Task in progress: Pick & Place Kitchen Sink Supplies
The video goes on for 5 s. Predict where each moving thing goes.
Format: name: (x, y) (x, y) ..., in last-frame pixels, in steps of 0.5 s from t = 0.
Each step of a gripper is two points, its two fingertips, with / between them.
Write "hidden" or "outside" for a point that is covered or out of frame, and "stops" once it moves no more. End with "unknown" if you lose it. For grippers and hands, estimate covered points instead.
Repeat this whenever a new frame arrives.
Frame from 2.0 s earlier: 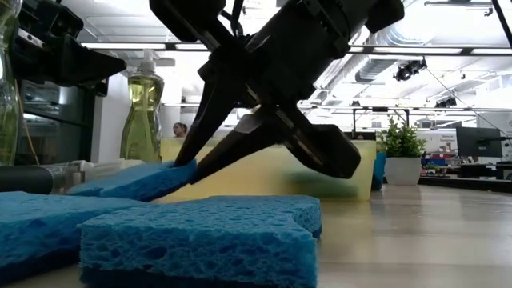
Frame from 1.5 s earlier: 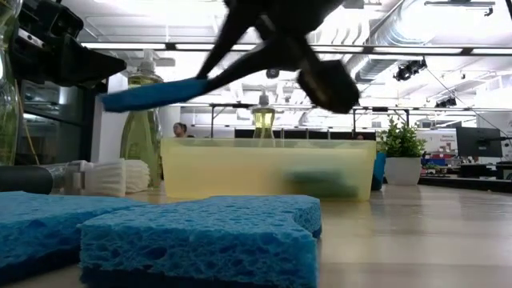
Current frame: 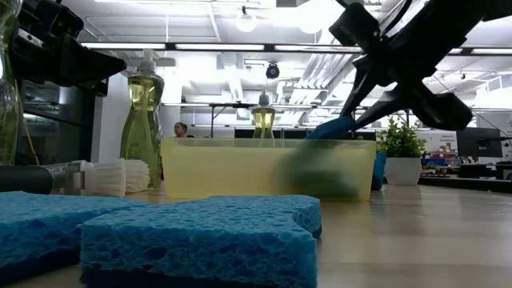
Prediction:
blue sponge: (318, 148) (315, 159) (312, 170) stops
blue sponge: (203, 242) (203, 242) (203, 242) (203, 242) (203, 242) (203, 242) (203, 242) (203, 242) (200, 239) (191, 232) (183, 225)
robot's right gripper: (339, 123)/(348, 131) (322, 121)/(333, 130) (321, 116)/(331, 126) (328, 72)/(345, 92) (314, 44)/(359, 108) (276, 80)/(344, 157) (282, 117)/(363, 180) (253, 163)/(329, 213) (242, 185)/(319, 235) (266, 210)/(310, 236) (274, 216)/(291, 226)

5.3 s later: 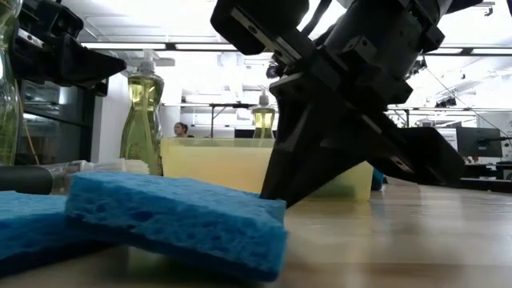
blue sponge: (178, 221) (160, 199) (194, 67) (252, 59) (268, 86) (245, 124) (245, 153) (247, 170) (247, 177) stops
robot's right gripper: (265, 210)/(270, 214) (257, 191)/(257, 191) (254, 103)/(254, 103) (278, 61)/(278, 61) (296, 88)/(296, 88) (261, 119)/(261, 119) (261, 143)/(261, 143) (265, 147)/(266, 147) (257, 137)/(271, 144) (245, 68)/(266, 91) (245, 60)/(283, 102)

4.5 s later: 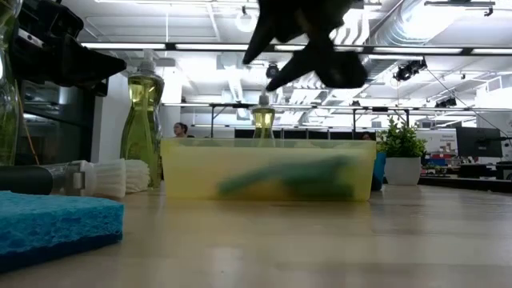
blue sponge: (53, 229) (53, 229) (53, 229) (53, 229) (53, 229) (50, 228) (46, 223) (43, 201) (63, 124) (163, 84) (250, 80)
robot's right gripper: (245, 68)/(266, 91) (245, 60)/(283, 102) (102, 51)/(187, 133) outside/(122, 224) (59, 188)/(146, 226) (79, 201)/(139, 227) (74, 222)/(113, 237) (96, 229)/(97, 230) (126, 148)/(126, 148) (221, 94)/(221, 94) (297, 87)/(297, 87)

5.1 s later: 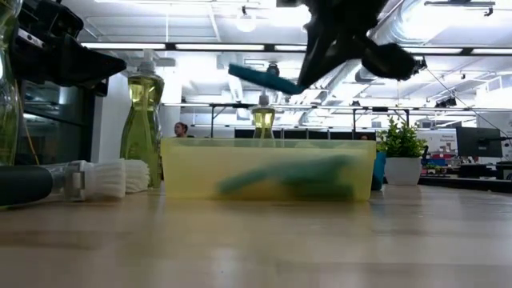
blue sponge: (266, 80) (250, 128) (242, 140) (250, 166) stops
robot's left gripper: (121, 68)/(121, 68) (121, 68)/(121, 68) (121, 68)/(121, 68) (121, 68)/(121, 68) (121, 68)/(121, 68) (121, 68)/(121, 68) (121, 68)/(121, 68) (122, 69)/(122, 69) (121, 68)/(121, 68) (122, 58)/(122, 58) (127, 43)/(127, 43)
robot's right gripper: (299, 90)/(299, 90) (283, 132)/(283, 132) (277, 143)/(277, 143) (274, 141)/(285, 146) (285, 71)/(294, 86) outside/(331, 34) outside/(333, 32) outside/(330, 36) outside/(330, 38) stops

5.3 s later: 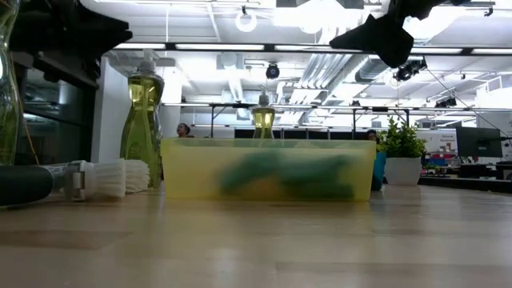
robot's left gripper: (130, 33)/(127, 25) (138, 25)/(137, 13) (129, 20)/(137, 13) (134, 38)/(150, 34) (139, 31)/(154, 24) (151, 48)/(159, 38) (125, 63)/(136, 56) (120, 84)/(131, 81) (125, 95)/(135, 94) (123, 95)/(137, 94) (125, 97)/(139, 95)
robot's right gripper: outside/(329, 44) outside/(346, 24) outside outside stops

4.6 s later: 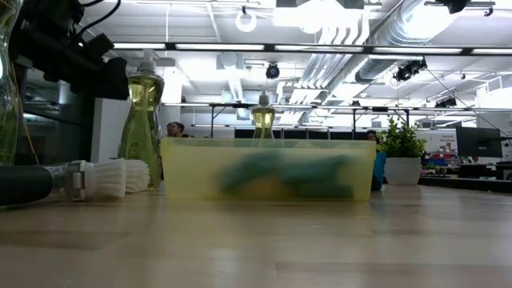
yellow dish soap bottle: hidden hidden hidden hidden hidden hidden (169, 93) (200, 67) (225, 64) (246, 92) (259, 110)
robot's left gripper: (125, 94)/(139, 93) (126, 96)/(140, 95) (135, 102)/(148, 102) (141, 103)/(155, 103) (141, 102)/(153, 103) (148, 85)/(159, 85) (158, 57)/(168, 56) (191, 41)/(199, 37) (221, 38)/(227, 32) (244, 61)/(250, 58) (258, 81)/(264, 79)

